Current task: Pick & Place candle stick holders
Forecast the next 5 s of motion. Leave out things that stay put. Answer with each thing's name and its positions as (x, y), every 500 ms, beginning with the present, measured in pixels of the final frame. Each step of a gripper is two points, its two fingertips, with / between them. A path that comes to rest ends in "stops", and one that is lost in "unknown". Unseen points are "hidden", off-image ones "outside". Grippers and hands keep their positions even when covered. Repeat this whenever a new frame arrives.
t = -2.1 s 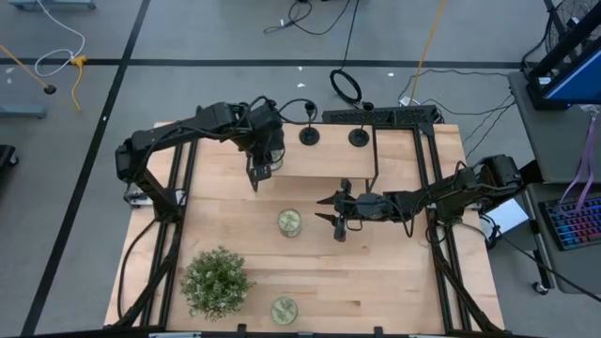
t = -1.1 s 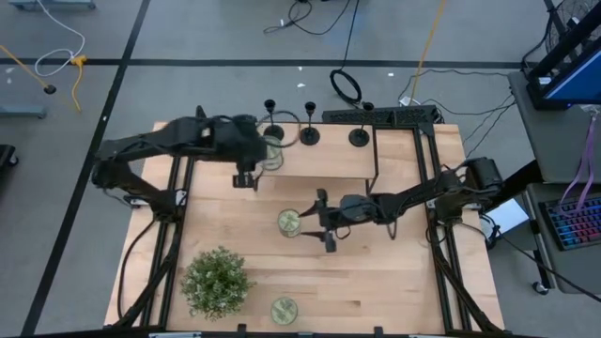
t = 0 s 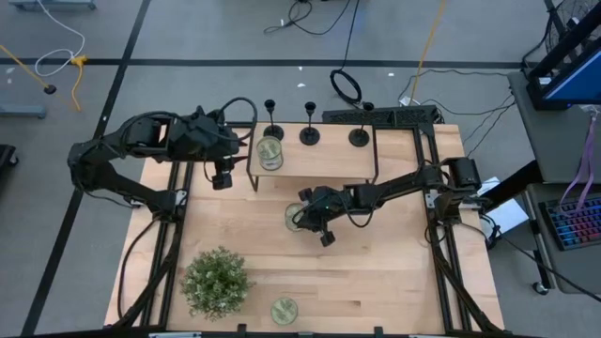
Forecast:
green candle in glass jar: (297, 217) (316, 196) (336, 176) (350, 163) (357, 161) (357, 157) stops
robot's left gripper: (247, 144)/(249, 155) (247, 144)/(249, 155) (249, 143)/(250, 154) (248, 143)/(250, 155) (248, 143)/(250, 155) (248, 143)/(250, 155) (252, 153)/(252, 164) (271, 199)/(269, 209) (289, 269)/(284, 279) (297, 295)/(292, 304) (294, 287)/(291, 297)
robot's right gripper: (297, 226)/(297, 225) (301, 225)/(301, 225) (322, 189)/(322, 189) (354, 168)/(354, 168) (355, 166)/(355, 166) (355, 159)/(355, 159) (353, 157)/(353, 152) (356, 173)/(355, 166) (349, 203)/(348, 197) (350, 224)/(348, 218) (360, 249)/(356, 243)

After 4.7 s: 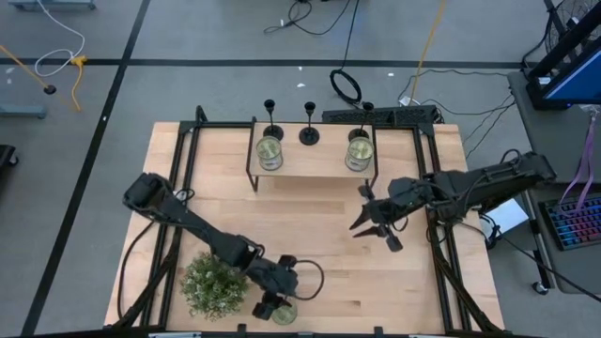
green candle in glass jar: (284, 311) (289, 297) (298, 266) (309, 207) (318, 160) (314, 157) (311, 155) stops
robot's left gripper: (295, 297)/(291, 306) (291, 285)/(289, 292) (305, 255)/(305, 256) (315, 203)/(315, 203) (307, 140)/(307, 140) (300, 143)/(300, 143) (305, 139)/(305, 140) (307, 137)/(308, 139) (305, 133)/(307, 137) (267, 141)/(267, 141) (232, 179)/(231, 181)
robot's right gripper: (353, 235)/(350, 229) (364, 257)/(360, 251) (366, 260)/(361, 254) (366, 260)/(361, 254) (362, 250)/(359, 244) (362, 250)/(359, 244) (363, 250)/(360, 244) (363, 250)/(360, 244) (364, 249)/(361, 243) (376, 227)/(374, 221) (383, 216)/(382, 210)

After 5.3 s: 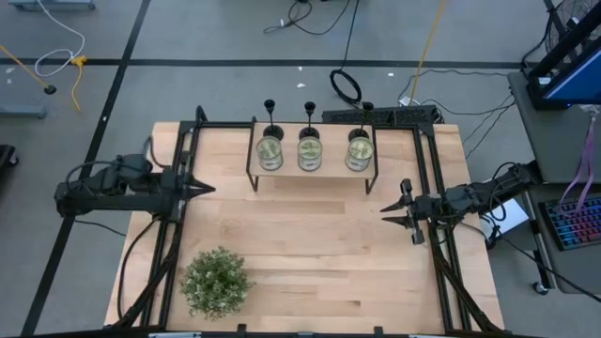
robot's left gripper: (217, 189)/(217, 189) (225, 202)/(225, 202) (234, 201)/(234, 201) stops

